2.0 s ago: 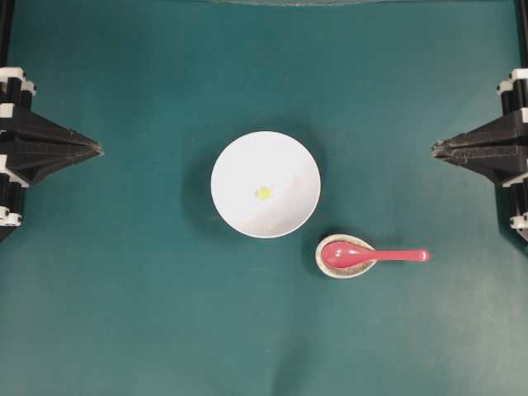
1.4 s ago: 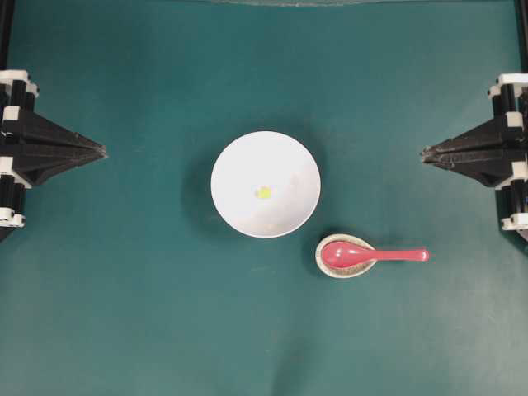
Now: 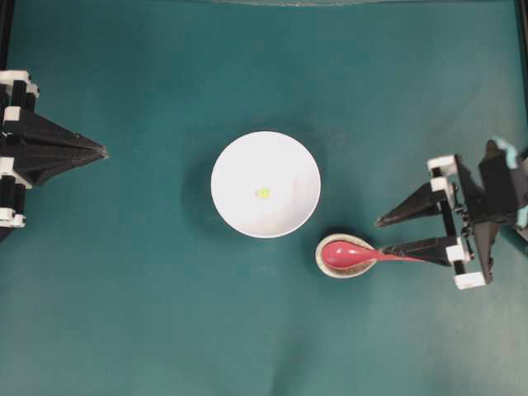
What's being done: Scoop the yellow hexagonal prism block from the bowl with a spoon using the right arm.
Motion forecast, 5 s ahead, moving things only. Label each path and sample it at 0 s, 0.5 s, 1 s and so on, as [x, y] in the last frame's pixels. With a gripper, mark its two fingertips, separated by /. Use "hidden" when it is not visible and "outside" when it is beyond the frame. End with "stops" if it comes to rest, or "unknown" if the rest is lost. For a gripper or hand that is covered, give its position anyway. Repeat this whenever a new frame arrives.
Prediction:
robot's right gripper: [394, 260]/[383, 211] [395, 274]/[388, 229] [394, 277]/[389, 233] [393, 273]/[390, 230] [397, 277]/[393, 234] [396, 275]/[392, 237] [395, 271]/[392, 234] [395, 268]/[393, 239] [393, 274]/[390, 239] stops

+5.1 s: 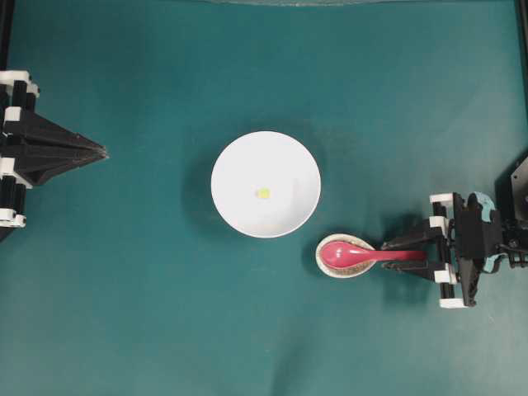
red spoon: [368, 255] [367, 256] [368, 252] [369, 230] [368, 195] [352, 178] [329, 184] [313, 183] [308, 177] [303, 182] [297, 186]
robot's right gripper: [392, 275]/[389, 237] [392, 270]/[389, 242] [393, 267]/[390, 238] [396, 247]/[392, 216] [395, 209]/[392, 177] [382, 188]/[380, 157] [359, 191]/[356, 161] [341, 186]/[338, 157] [334, 183]/[332, 155] [328, 194]/[326, 167] [321, 193]/[319, 166]

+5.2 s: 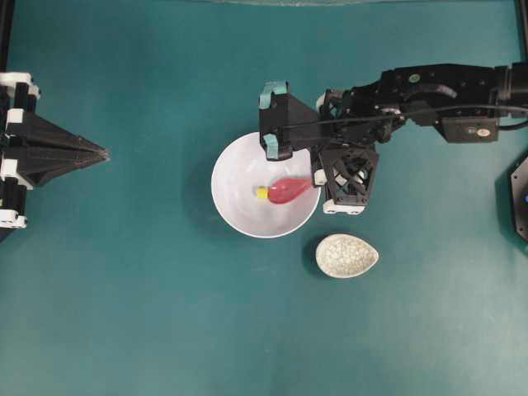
red spoon: [295, 187] [284, 186] [273, 185] [262, 183] [252, 181] [250, 182] [247, 183] [245, 182] [247, 180] [252, 180] [253, 179]
yellow hexagonal block: [262, 193] [253, 190] [243, 186] [233, 183] [224, 180] [221, 180] [217, 180] [214, 179] [217, 175] [222, 177] [233, 181]
robot's right gripper: [317, 193]/[315, 166] [305, 190]/[304, 163] [297, 191]/[296, 164] [283, 188]/[282, 160] [274, 187]/[274, 158] [269, 187]/[269, 159] [266, 189]/[265, 160] [268, 192]/[268, 164] [269, 188]/[270, 160] [276, 189]/[277, 161] [277, 188]/[278, 160]

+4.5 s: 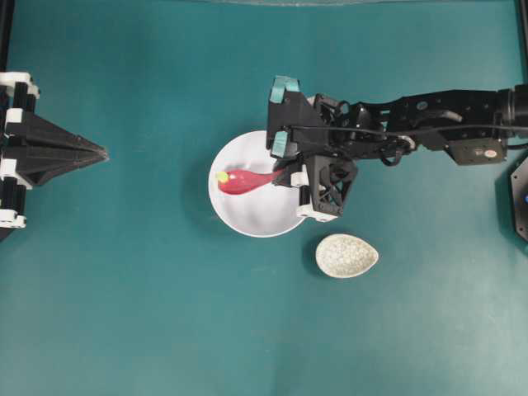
red spoon: [252, 180] [253, 179] [255, 179] [263, 178] [275, 177] [282, 177] [287, 176] [289, 174] [287, 170] [285, 167] [288, 166]
yellow hexagonal block: [222, 177] [233, 181] [233, 181] [239, 179] [249, 178] [254, 178] [257, 177] [259, 175] [256, 171] [252, 168] [255, 166]
robot's right gripper: [276, 189]/[277, 161] [277, 188]/[278, 160] [277, 189]/[278, 161] [285, 188]/[287, 160] [296, 190]/[297, 161] [309, 188]/[311, 160] [310, 190]/[312, 161] [310, 188]/[312, 159] [309, 183]/[310, 152] [311, 182]/[312, 150] [317, 177]/[317, 144]

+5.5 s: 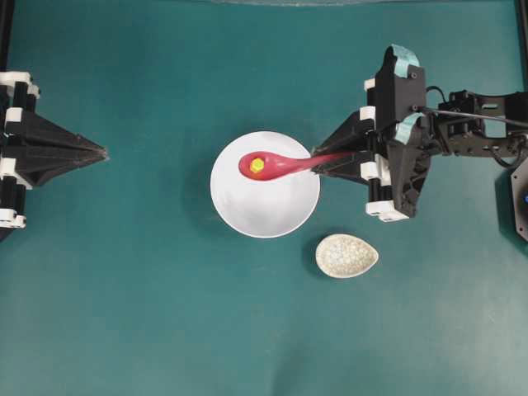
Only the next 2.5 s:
yellow hexagonal block: [257, 165] [257, 163] [257, 161] [256, 157] [253, 153] [253, 153]

